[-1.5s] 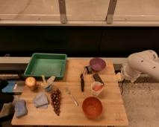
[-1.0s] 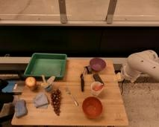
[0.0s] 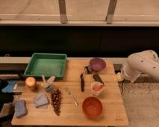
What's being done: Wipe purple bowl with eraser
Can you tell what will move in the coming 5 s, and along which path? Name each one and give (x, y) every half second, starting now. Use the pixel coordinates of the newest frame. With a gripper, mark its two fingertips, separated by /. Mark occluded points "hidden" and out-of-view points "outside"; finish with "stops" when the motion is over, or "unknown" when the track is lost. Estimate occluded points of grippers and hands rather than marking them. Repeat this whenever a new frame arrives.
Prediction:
robot's right gripper: (116, 80)/(133, 80) (114, 80)/(130, 79) (108, 78)/(123, 77) (102, 77)/(116, 75) (100, 77)/(113, 74) (96, 78)/(108, 74) (92, 79)/(103, 76) (96, 82)/(108, 79) (97, 82)/(109, 80) (96, 84)/(106, 82) (100, 84)/(102, 84)

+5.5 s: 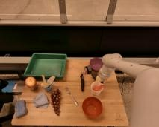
black eraser: (97, 77) (102, 71) (105, 62) (104, 59) (105, 59) (106, 62) (102, 62) (100, 61) (97, 59) (97, 61) (100, 61)
robot's right gripper: (100, 83)/(102, 82) (105, 75)/(107, 74) (108, 67)/(110, 66) (107, 62)/(109, 62) (107, 63)/(110, 63) (110, 67)/(112, 66) (104, 66)/(107, 66) (103, 64)/(105, 64) (100, 63)/(102, 62) (99, 64)/(101, 64) (103, 66)/(105, 65)

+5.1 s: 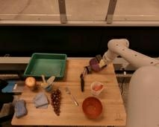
black eraser: (101, 61) (99, 58) (100, 59) (100, 59) (100, 60) (96, 61) (93, 62) (96, 60) (98, 58) (96, 59) (102, 61)
robot's right gripper: (104, 65)/(106, 65) (102, 62)/(104, 61) (99, 64)/(101, 63) (102, 67)/(104, 66) (104, 63)/(106, 62) (97, 63)/(99, 62) (97, 66)/(99, 65) (106, 66)/(108, 65) (104, 62)/(106, 61) (98, 64)/(100, 63) (106, 66)/(108, 65)

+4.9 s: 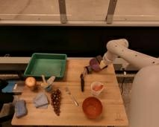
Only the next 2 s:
black eraser: (102, 62) (103, 58) (96, 59) (99, 61) (104, 60)
robot's right gripper: (104, 66)/(107, 65) (106, 62)/(108, 62) (98, 63)/(100, 62) (104, 66)/(106, 65) (107, 64)/(109, 63)

